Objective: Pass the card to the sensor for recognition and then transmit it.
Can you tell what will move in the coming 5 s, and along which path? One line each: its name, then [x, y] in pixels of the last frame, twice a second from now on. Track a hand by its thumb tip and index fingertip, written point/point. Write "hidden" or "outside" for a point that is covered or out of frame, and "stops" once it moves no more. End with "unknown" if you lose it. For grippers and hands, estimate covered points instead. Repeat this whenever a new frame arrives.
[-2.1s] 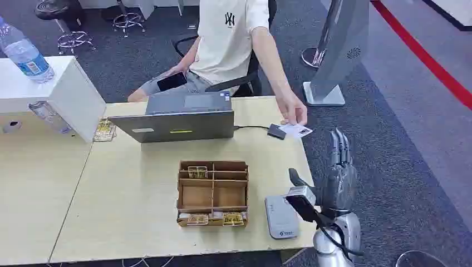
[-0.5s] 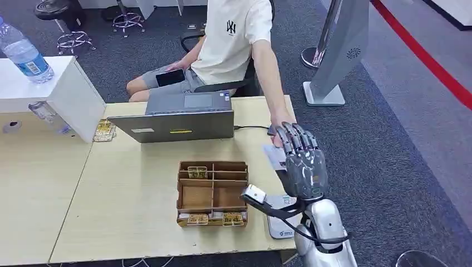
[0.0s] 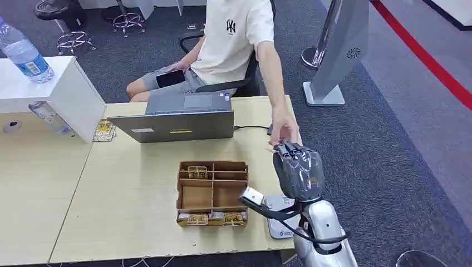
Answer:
white ID card: [279, 152] [260, 170] [265, 189] [294, 192] [292, 199] [291, 201] [290, 204] [290, 205] [290, 207] [281, 182] [273, 157]
robot hand: [276, 154]/[276, 146] [263, 174]/[258, 164] [265, 190]/[276, 178] [292, 197]/[301, 181] [291, 200]/[300, 186] [290, 202]/[298, 187] [288, 205]/[294, 190] [289, 208]/[293, 192] [289, 210]/[291, 195] [281, 185]/[282, 173] [274, 160]/[273, 152]
human hand on the right: [272, 144]/[284, 144] outside outside outside [196, 33]/[193, 40] [194, 65]/[195, 73] [194, 64]/[195, 73] [194, 60]/[194, 68] [195, 57]/[192, 64] [194, 54]/[192, 62] [193, 52]/[191, 59]

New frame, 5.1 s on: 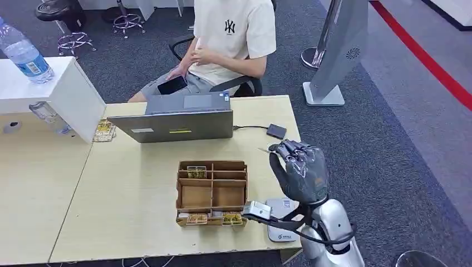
white ID card: [271, 152] [244, 101] [225, 80] [215, 74] [208, 72] [202, 70] [195, 68] [195, 72] [199, 75] stops
robot hand: [272, 155]/[271, 148] [241, 105]/[240, 96] [226, 91]/[225, 74] [224, 113]/[224, 83] [218, 155]/[223, 116] [213, 197]/[221, 148] [215, 197]/[213, 167] [213, 195]/[208, 177] [214, 190]/[211, 179] [216, 184]/[213, 170] [221, 185]/[220, 170]
human hand on the right: [193, 52]/[191, 59] [203, 49]/[196, 60] [226, 71]/[216, 85] [215, 68]/[206, 76] [205, 65]/[200, 73] [195, 62]/[194, 70] [188, 61]/[187, 68] [188, 65]/[188, 74] [189, 68]/[190, 77] stops
human hand on the left: [166, 79]/[160, 86] [164, 74]/[158, 81] [165, 69]/[157, 74] [165, 68]/[157, 74] [164, 71]/[157, 77] [164, 75]/[158, 80] [165, 70]/[157, 75] [165, 69]/[158, 74] [165, 74]/[158, 79] [167, 79]/[160, 85] [166, 77]/[159, 83]

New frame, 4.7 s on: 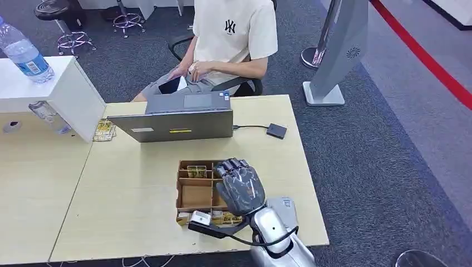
white ID card: [201, 77] [198, 74] [195, 73] [195, 73] [197, 74] [199, 76] [209, 77] [222, 78] [234, 79] hidden hidden
yellow patterned card: [220, 171] [223, 173] [224, 181] [225, 178] [226, 177] [224, 164] [221, 143] [218, 122] [214, 100] [207, 79] [200, 58]
robot hand: [218, 184]/[216, 169] [223, 185]/[222, 171] [225, 186]/[223, 173] [224, 182]/[223, 171] [224, 181]/[223, 170] [234, 166]/[237, 156] [230, 146]/[233, 137] [223, 127]/[224, 117] [216, 107]/[216, 97] [205, 113]/[207, 80] [193, 125]/[199, 63]
human hand on the right: [190, 69]/[193, 80] [189, 66]/[190, 77] [187, 65]/[187, 74] [187, 65]/[188, 75] [189, 66]/[190, 78] [190, 67]/[193, 79] [201, 68]/[199, 81] [215, 70]/[205, 84] [228, 72]/[212, 86] [217, 64]/[205, 75] [201, 53]/[195, 60]
human hand on the left: [167, 80]/[161, 86] [164, 75]/[158, 81] [165, 69]/[158, 74] [165, 69]/[158, 74] [165, 74]/[158, 80] [168, 78]/[160, 85] stops

